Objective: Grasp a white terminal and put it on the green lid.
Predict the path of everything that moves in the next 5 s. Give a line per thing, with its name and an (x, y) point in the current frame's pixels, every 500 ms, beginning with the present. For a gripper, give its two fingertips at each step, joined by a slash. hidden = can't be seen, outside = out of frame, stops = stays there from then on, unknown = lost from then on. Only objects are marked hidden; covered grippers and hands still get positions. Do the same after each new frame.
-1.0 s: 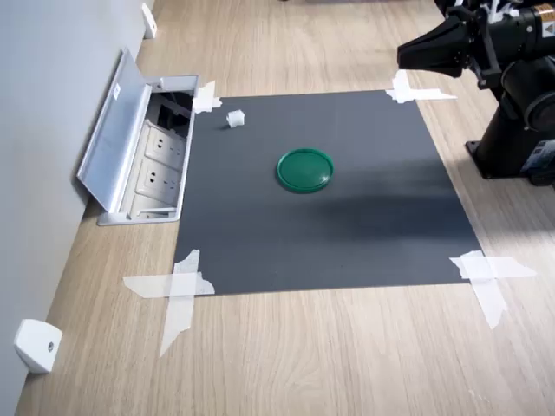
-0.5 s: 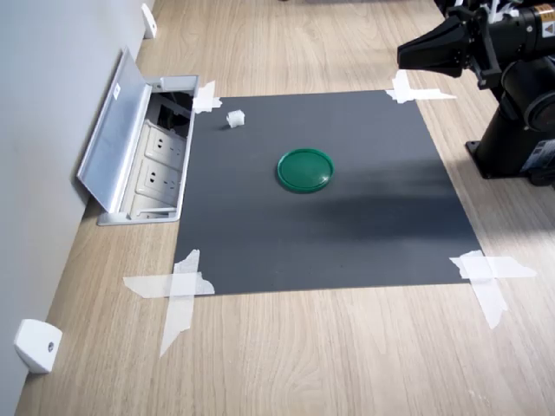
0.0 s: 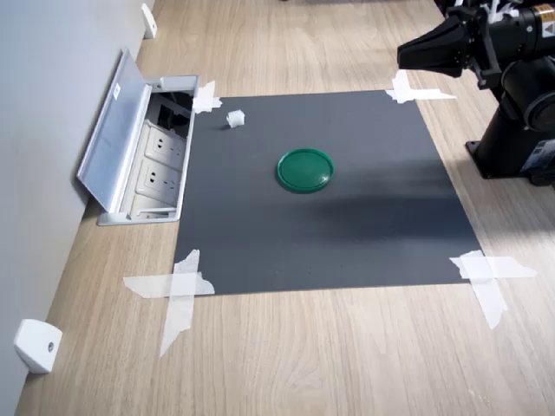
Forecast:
white terminal: (236, 119) (236, 119) (236, 119) (236, 119) (236, 119) (236, 119) (236, 119) (236, 119) (254, 121) (276, 123) (314, 160)
black robot gripper: (400, 62)/(399, 55) (400, 62)/(399, 55) (395, 57)/(394, 51) (361, 71)/(358, 65) (323, 98)/(319, 93) (282, 103)/(278, 93) (250, 115)/(248, 99) (241, 124)/(239, 109) (258, 125)/(255, 114) (280, 123)/(276, 116) (318, 161)/(313, 154)

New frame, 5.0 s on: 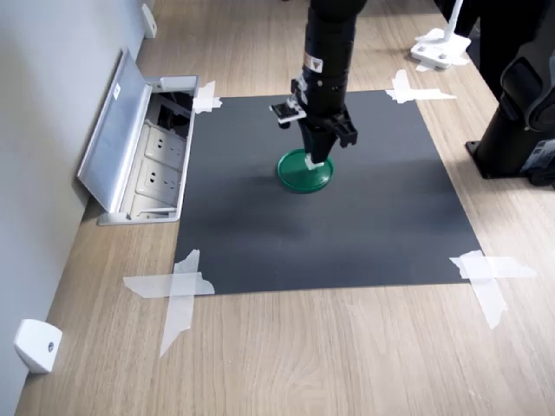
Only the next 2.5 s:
white terminal: (314, 160) (311, 165) (303, 164) stops
black robot gripper: (318, 161)/(313, 154) (315, 163)/(309, 154) (297, 141)/(284, 119) (323, 83)/(317, 75) (377, 48)/(375, 40) (391, 73)/(389, 66)

